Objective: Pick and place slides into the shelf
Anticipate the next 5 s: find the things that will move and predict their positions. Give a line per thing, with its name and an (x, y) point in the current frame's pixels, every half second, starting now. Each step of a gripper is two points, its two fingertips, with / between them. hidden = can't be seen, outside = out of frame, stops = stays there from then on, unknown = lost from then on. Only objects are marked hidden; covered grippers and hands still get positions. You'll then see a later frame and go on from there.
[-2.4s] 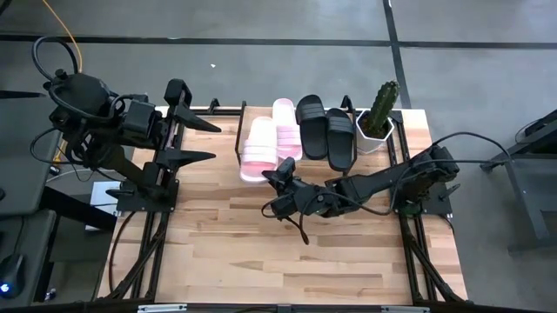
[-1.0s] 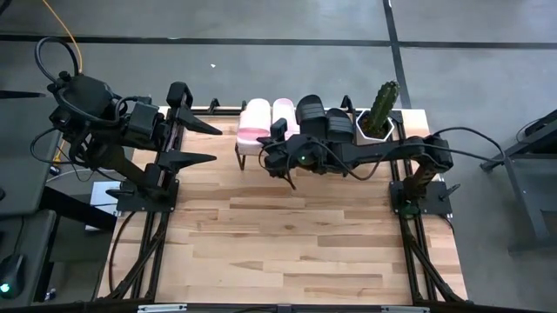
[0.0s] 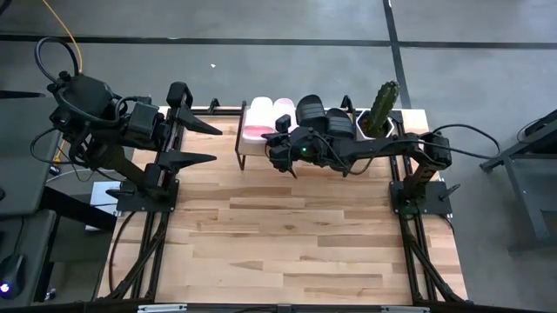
pink slide sandal: (259, 122) (255, 127) (257, 123) (257, 123) (257, 124) (256, 125) (255, 129) (256, 132) stops
robot's left gripper: (222, 135)/(217, 158) (229, 140)/(224, 162) (229, 141)/(223, 163) (229, 142)/(223, 164) (230, 144)/(224, 166) (236, 149)/(230, 171) (236, 150)/(230, 172) (236, 150)/(230, 172) (238, 152)/(232, 173) (239, 153)/(233, 174) (232, 147)/(226, 168)
robot's right gripper: (262, 138)/(262, 138) (260, 141)/(260, 141) (262, 135)/(262, 135) (262, 138)/(262, 137) (261, 142)/(261, 140) (262, 142)/(261, 139) (261, 153)/(260, 141) (266, 161)/(263, 148) (267, 164)/(264, 150) stops

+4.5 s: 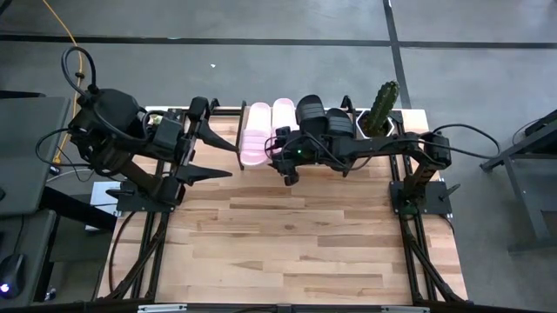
robot's left gripper: (239, 153)/(233, 174) (232, 147)/(226, 168) (206, 122)/(202, 143) (190, 116)/(188, 126) (184, 121)/(184, 122) (168, 115)/(168, 115) (175, 98)/(175, 98) (196, 80)/(196, 80) (176, 77)/(176, 77) (135, 83)/(135, 83) (114, 88)/(114, 88)
robot's right gripper: (268, 164)/(265, 151) (269, 164)/(266, 150) (268, 154)/(266, 137) (292, 146)/(292, 139) (324, 148)/(324, 148) (364, 141)/(364, 141) (382, 105)/(382, 105) (377, 90)/(377, 90) (418, 100)/(418, 100) (457, 104)/(457, 104) (486, 108)/(486, 108)

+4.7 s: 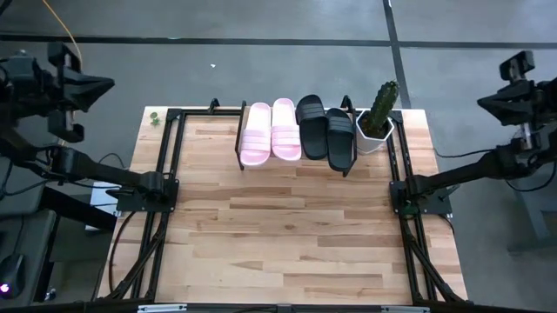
robot's left gripper: (121, 84)/(121, 84) (123, 88)/(123, 88) (139, 98)/(139, 98) (139, 116)/(139, 116) (163, 133)/(163, 133) (172, 145)/(172, 145) (174, 152)/(174, 152) (192, 159)/(192, 159) (197, 165)/(197, 165) (206, 162)/(206, 162) (209, 160)/(209, 160)
robot's right gripper: (469, 104)/(469, 104) (482, 112)/(482, 112) (451, 124)/(451, 124) (399, 137)/(399, 137) (391, 150)/(391, 150) (394, 157)/(394, 157) (387, 163)/(387, 163) (390, 165)/(390, 165) (383, 168)/(383, 168) (378, 168)/(378, 168) (373, 168)/(373, 168)

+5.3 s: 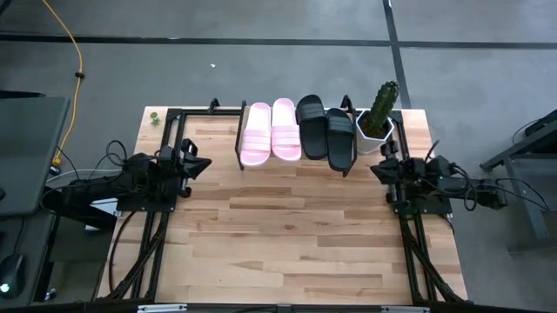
robot's left gripper: (211, 162)/(211, 162) (218, 164)/(218, 164) (219, 166)/(219, 166) (219, 167)/(219, 167) (220, 170)/(220, 170) stops
robot's right gripper: (369, 168)/(369, 168) (355, 164)/(355, 164) (351, 167)/(351, 167) (350, 167)/(350, 167) (349, 172)/(349, 172) stops

